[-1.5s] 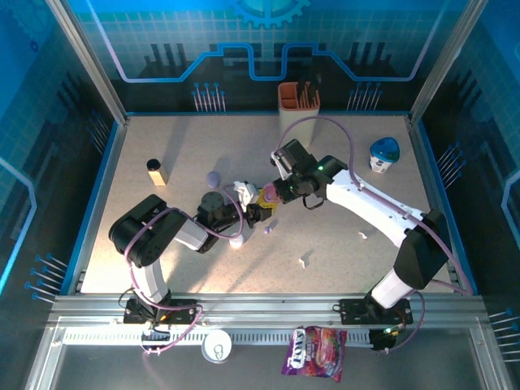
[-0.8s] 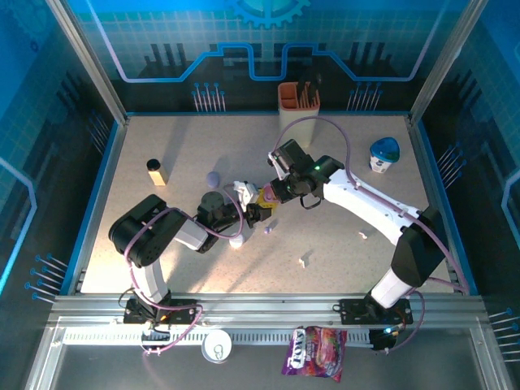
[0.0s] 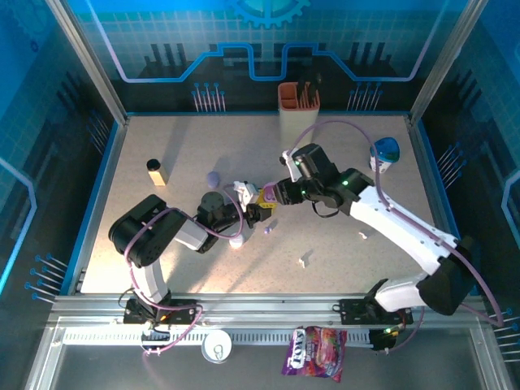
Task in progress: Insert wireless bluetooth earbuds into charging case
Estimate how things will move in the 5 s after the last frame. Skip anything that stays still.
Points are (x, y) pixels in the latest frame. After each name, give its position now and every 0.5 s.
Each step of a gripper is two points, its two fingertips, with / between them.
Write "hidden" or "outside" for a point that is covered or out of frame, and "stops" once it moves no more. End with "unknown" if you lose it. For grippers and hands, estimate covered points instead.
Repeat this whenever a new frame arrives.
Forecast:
purple earbud charging case: (271, 193) (271, 195) (272, 196) (273, 192) (273, 187) (273, 186) (283, 187) (293, 199) (295, 208) stops
robot's left gripper: (273, 194)/(277, 202) (274, 197)/(277, 205) (274, 197)/(277, 204) (273, 192)/(277, 200) (275, 186)/(278, 194) (276, 186)/(279, 193) (274, 180)/(281, 200) (259, 185)/(273, 207) (247, 181)/(266, 200) (223, 180)/(249, 189) (193, 199)/(220, 192)
robot's right gripper: (279, 188)/(293, 183) (272, 178)/(293, 172) (278, 184)/(300, 178) (287, 182)/(303, 183) (280, 186)/(287, 193) (277, 181)/(279, 186) (284, 181)/(285, 183) (299, 196)/(302, 198) (297, 207)/(300, 209) (299, 193)/(314, 198) (296, 194)/(316, 197)

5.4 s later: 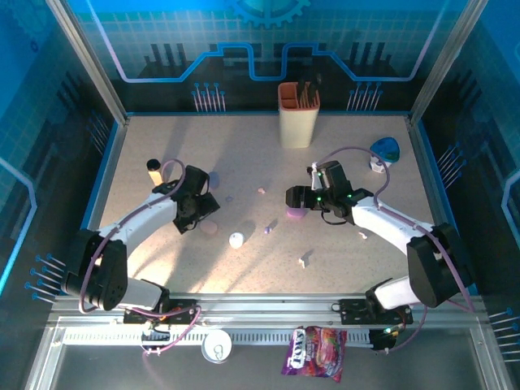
pink earbud charging case: (208, 227) (208, 227) (208, 227) hidden hidden (261, 189) (264, 192) (269, 196) (269, 197) (280, 186) (282, 177)
robot's left gripper: (189, 222)/(211, 208) (196, 228)/(212, 212) (206, 233)/(221, 218) (208, 232)/(216, 224) (218, 207)/(228, 204) (246, 185)/(254, 188) (270, 192)/(274, 200) (273, 196)/(277, 206) (271, 197)/(275, 206) (268, 181)/(280, 202) (273, 174)/(284, 196)
robot's right gripper: (290, 195)/(310, 197) (290, 196)/(310, 198) (290, 196)/(310, 198) (291, 197)/(311, 198) (289, 192)/(309, 193) (286, 185)/(305, 186) (278, 189)/(294, 191) (273, 193)/(284, 194) (274, 194)/(277, 194) (288, 180)/(290, 181) (292, 170)/(293, 172)

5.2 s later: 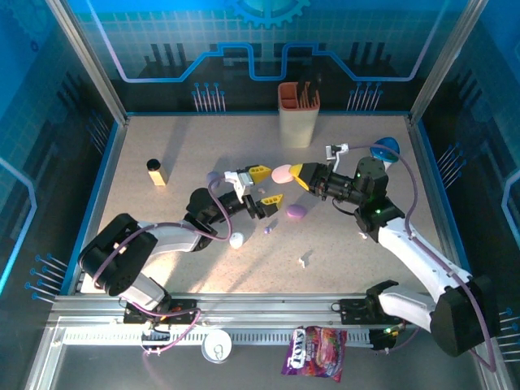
pink earbud charging case: (283, 174) (283, 171) (282, 170) (281, 170) (280, 170) (280, 170) (280, 175) (276, 192) (275, 196) stops
robot's left gripper: (272, 171)/(283, 194) (278, 163)/(289, 185) (283, 166)/(290, 182) (284, 165)/(290, 180) (284, 165)/(290, 180) (284, 167)/(289, 177) (284, 171)/(288, 180) (281, 193)/(282, 203) (280, 199)/(281, 209) (278, 200)/(279, 210) (276, 196)/(277, 207)
robot's right gripper: (293, 168)/(294, 170) (294, 165)/(294, 168) (293, 164)/(292, 167) (291, 165)/(291, 167) (290, 164)/(290, 167) (290, 164)/(289, 167) (298, 162)/(299, 172) (284, 183)/(301, 172) (276, 202)/(293, 178) (285, 181)/(307, 165) (293, 178)/(313, 164)

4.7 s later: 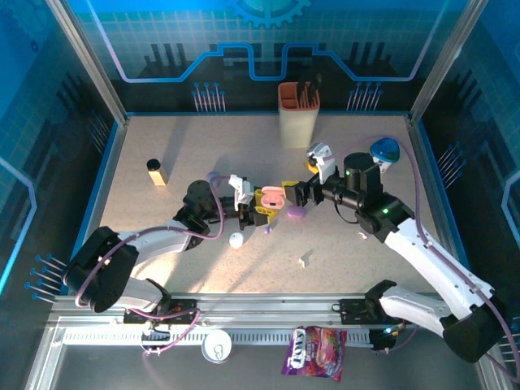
pink earbud charging case: (272, 198) (270, 194) (266, 184) (253, 174) (249, 175) (249, 177) (249, 177) (249, 177) (250, 177) (250, 174) (258, 172)
robot's left gripper: (277, 199)/(278, 209) (275, 195)/(276, 205) (270, 186)/(273, 196) (257, 177)/(261, 186) (251, 178)/(256, 186) (253, 179)/(257, 187) (254, 179)/(257, 187) (254, 179)/(258, 188) (253, 179)/(257, 187) (250, 175)/(255, 182) (260, 174)/(266, 181)
robot's right gripper: (285, 180)/(307, 164) (292, 179)/(312, 166) (306, 177)/(326, 178) (286, 177)/(303, 180) (257, 179)/(271, 178) (249, 181)/(261, 181) (252, 187)/(261, 186) (257, 190)/(262, 190) (260, 192)/(263, 191) (280, 184)/(284, 185) (302, 178)/(305, 180)

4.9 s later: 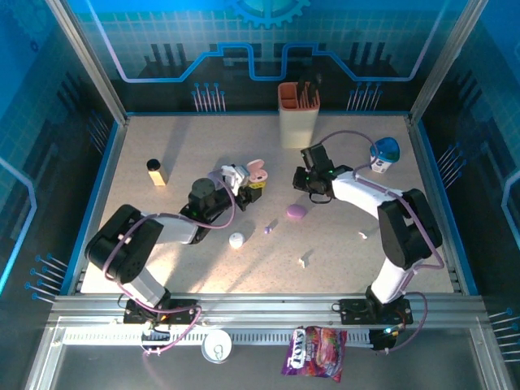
pink earbud charging case: (257, 171) (263, 174) (266, 175) (266, 175) hidden (267, 175) (268, 179) (268, 180) (268, 179) (265, 178) (257, 178)
pink earbud: hidden hidden hidden hidden hidden (266, 180) (266, 184) (266, 185) (265, 184) (262, 183) (255, 183)
robot's left gripper: (258, 174)/(264, 181) (265, 175)/(271, 181) (268, 176)/(274, 183) (269, 177)/(275, 183) (269, 176)/(275, 183) (268, 178)/(274, 185) (270, 182)/(275, 190) (270, 182)/(275, 189) (270, 182)/(275, 189) (263, 179)/(268, 186) (249, 177)/(255, 184)
robot's right gripper: (300, 179)/(304, 181) (298, 174)/(302, 176) (276, 168)/(280, 169) (267, 171)/(271, 172) (263, 171)/(272, 173) (297, 168)/(308, 172) (325, 183)/(334, 189) (321, 186)/(329, 192) (319, 180)/(328, 186) (320, 178)/(330, 183) (318, 175)/(329, 173)

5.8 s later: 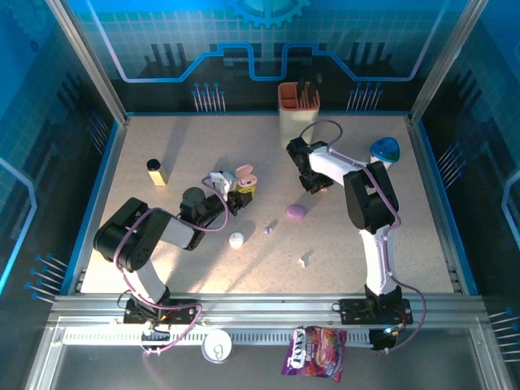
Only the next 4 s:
pink earbud charging case: (246, 176) (250, 181) (254, 186) (256, 189) (257, 190) (257, 190) (256, 188) (256, 186) (256, 182)
pink earbud: (245, 182) (248, 186) (251, 191) (252, 193) (253, 195) (253, 195) (252, 192) (252, 190) hidden
pink earbud: (323, 189) hidden hidden hidden hidden (260, 195) (261, 192) (261, 191) hidden
robot's left gripper: (248, 179)/(254, 185) (248, 179)/(254, 185) (255, 186)/(260, 194) (262, 192)/(264, 201) (263, 193)/(265, 202) (263, 193)/(265, 202) (261, 190)/(264, 199) (261, 188)/(263, 197) (262, 181)/(264, 190)
robot's right gripper: (321, 187)/(329, 184) (323, 187)/(326, 185) (314, 180)/(318, 179) (284, 185)/(286, 183) (265, 192)/(267, 190) (263, 194)/(266, 191) (266, 186)/(277, 178) (255, 175)/(265, 167) (254, 180)/(262, 175)

